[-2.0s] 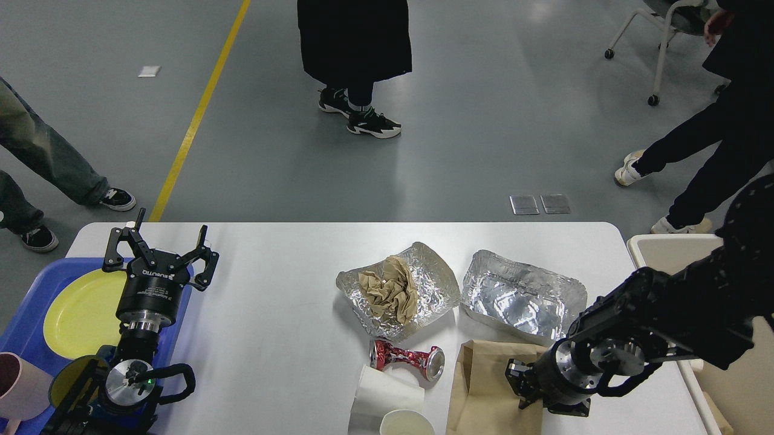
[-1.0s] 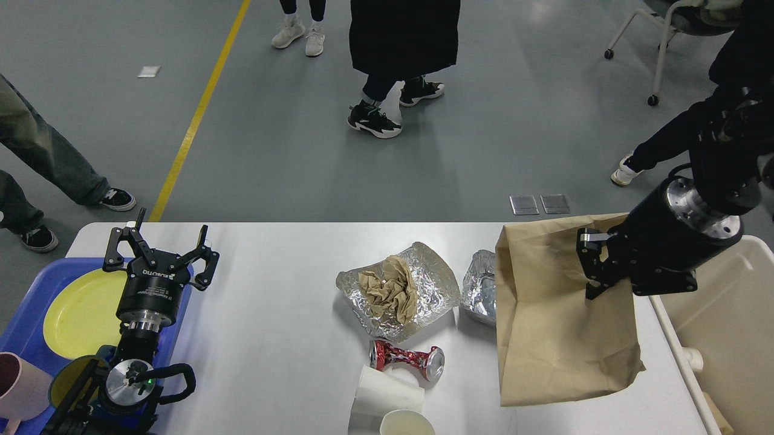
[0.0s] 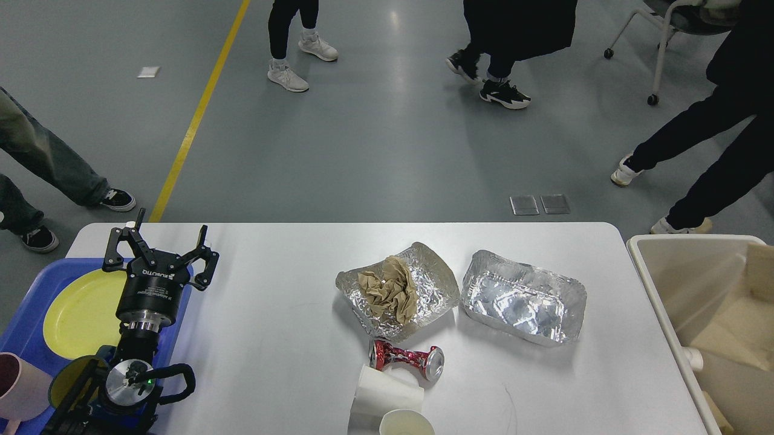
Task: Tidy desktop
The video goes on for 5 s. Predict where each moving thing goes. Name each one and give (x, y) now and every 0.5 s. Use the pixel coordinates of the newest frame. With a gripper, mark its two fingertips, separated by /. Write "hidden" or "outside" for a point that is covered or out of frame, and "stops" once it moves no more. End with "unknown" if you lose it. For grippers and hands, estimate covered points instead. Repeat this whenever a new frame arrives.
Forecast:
brown paper bag: (747, 317) (740, 356) (737, 364) (719, 358) (696, 345) (689, 341) stops
robot's right gripper: outside (765, 348)/(765, 348) (759, 360)/(771, 367) (738, 342)/outside (736, 315)/outside (650, 236)/(710, 251) (594, 242)/(669, 247) (558, 219)/(628, 228) (518, 264)/(572, 242) (480, 313)/(508, 273) (503, 330)/(526, 291)

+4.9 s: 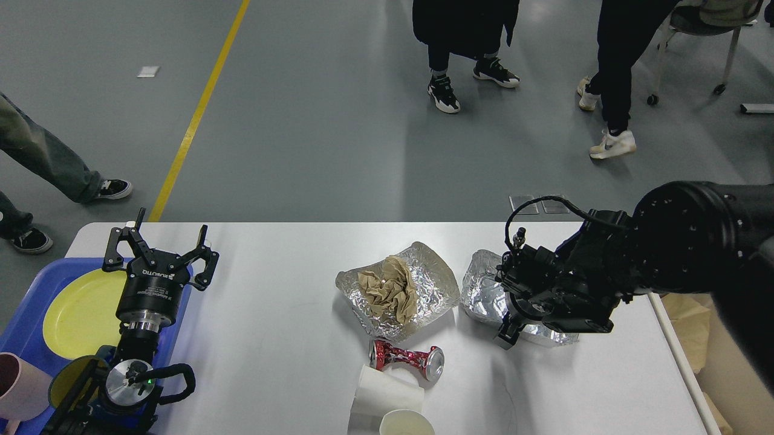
empty foil tray: (524, 297) (524, 297) (524, 297) (524, 297) (532, 304) (567, 291) (622, 275) (667, 280) (759, 290) (763, 335) (762, 341)
robot's right gripper: (503, 327)/(526, 287) (500, 346)/(521, 312) (506, 327)/(514, 315) (504, 332)/(507, 327) (507, 329)/(507, 329) (527, 296)/(527, 296) (567, 251)/(567, 251) (601, 239)/(601, 239) (736, 239)/(736, 239) (763, 286)/(763, 286) (744, 324)/(744, 324)

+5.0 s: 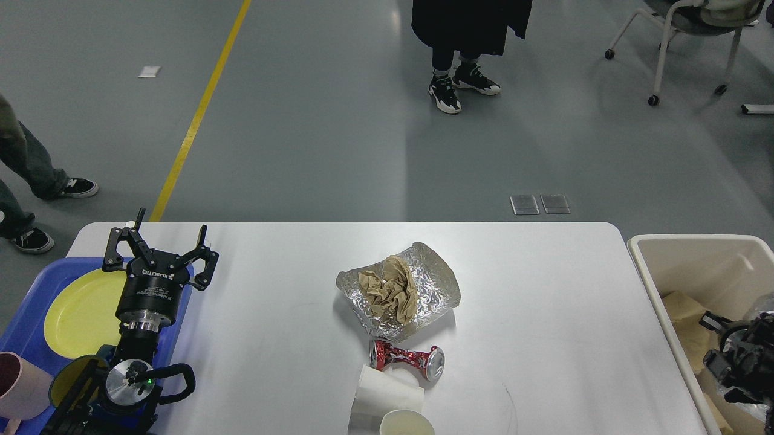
empty foil tray: (762, 341) (753, 345) (723, 371) (716, 385) stops
robot's right gripper: (744, 324)/(744, 324) (733, 342)/(733, 342) (707, 318)/(758, 347) (692, 304)/(744, 330) (627, 229)/(689, 239) (544, 258)/(615, 258) (538, 266)/(611, 263) (459, 239)/(520, 233) (384, 245)/(436, 240) (412, 277)/(451, 260) (406, 274)/(449, 285)

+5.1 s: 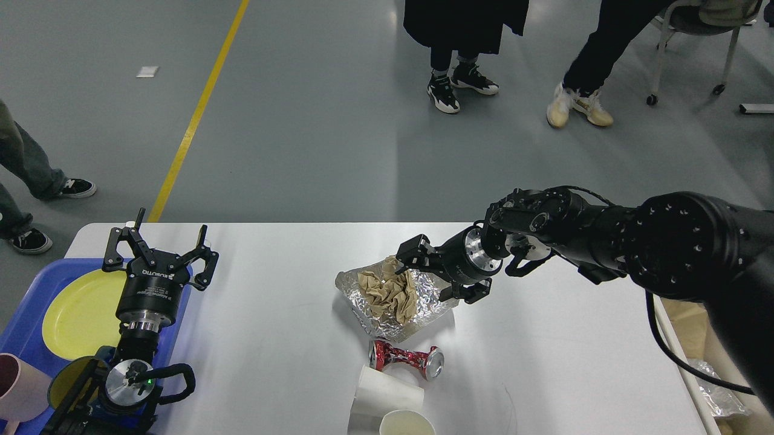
crinkled foil sheet: (399, 290) (399, 290) (399, 290) (399, 290) (399, 290) (395, 286) (391, 289) (393, 292) (409, 276) (454, 280) (490, 315)
crumpled brown paper: (388, 290) (388, 290) (388, 290) (388, 290) (388, 290) (386, 286) (388, 285) (399, 285) (422, 271) (452, 275) (477, 314)
robot's right gripper: (401, 270)/(442, 290) (428, 280)/(458, 311) (448, 288)/(468, 326) (438, 283)/(456, 322) (427, 288)/(443, 322) (434, 301)/(434, 301) (439, 319)/(439, 319) (438, 314)/(438, 314) (459, 287)/(459, 287) (525, 274)/(525, 274) (549, 307)/(549, 307)

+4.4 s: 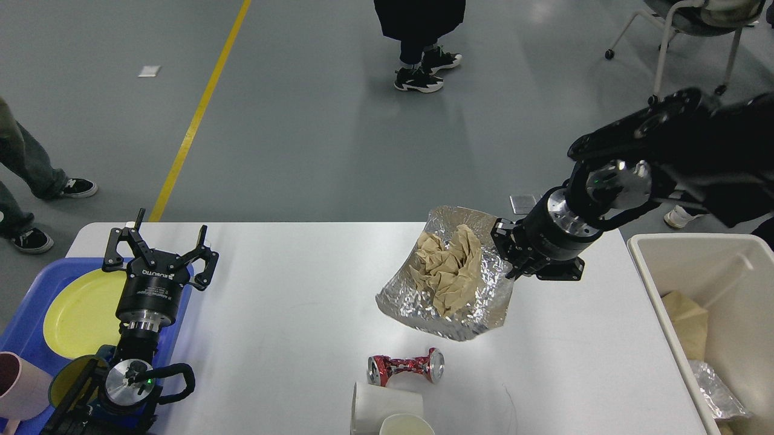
crinkled foil sheet: (449, 274) (484, 309) (543, 309) (665, 276) (713, 293) (723, 328) (732, 360) (723, 359) (718, 365) stops
crumpled brown paper: (447, 268) (473, 308) (528, 305) (655, 270) (699, 287) (703, 325) (706, 361) (697, 358) (699, 368) stops
robot's right gripper: (514, 271)/(514, 271) (547, 306)/(547, 306) (600, 295)/(600, 295) (729, 288)/(729, 288) outside outside outside (749, 359)/outside (738, 340)/outside (711, 288)/(762, 323) (604, 258)/(668, 270)

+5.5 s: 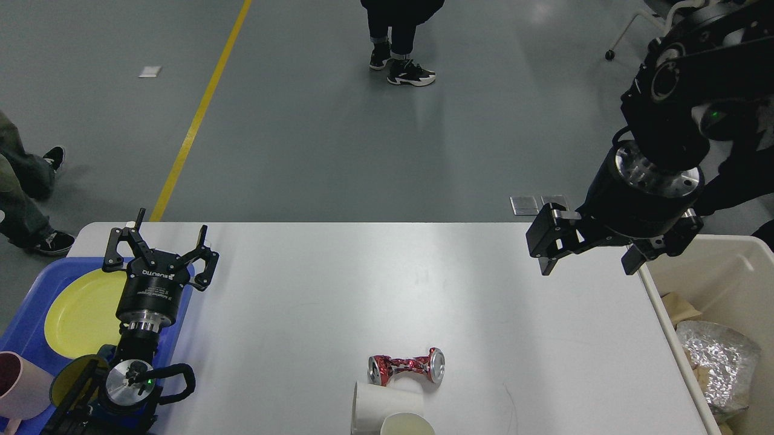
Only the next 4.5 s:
white paper cup: (406, 433) (406, 433) (406, 433) (406, 433) (406, 433) (407, 433) (413, 431) (432, 418) (490, 327) (525, 273)
robot's right gripper: (543, 266)/(619, 265) (525, 276)/(599, 275) (456, 364)/(516, 340) (416, 422)/(463, 392) (403, 431)/(449, 407) (414, 429)/(434, 419) (432, 434)/(432, 434) (448, 421)/(448, 421) (511, 313)/(511, 313) (544, 278)/(544, 278)

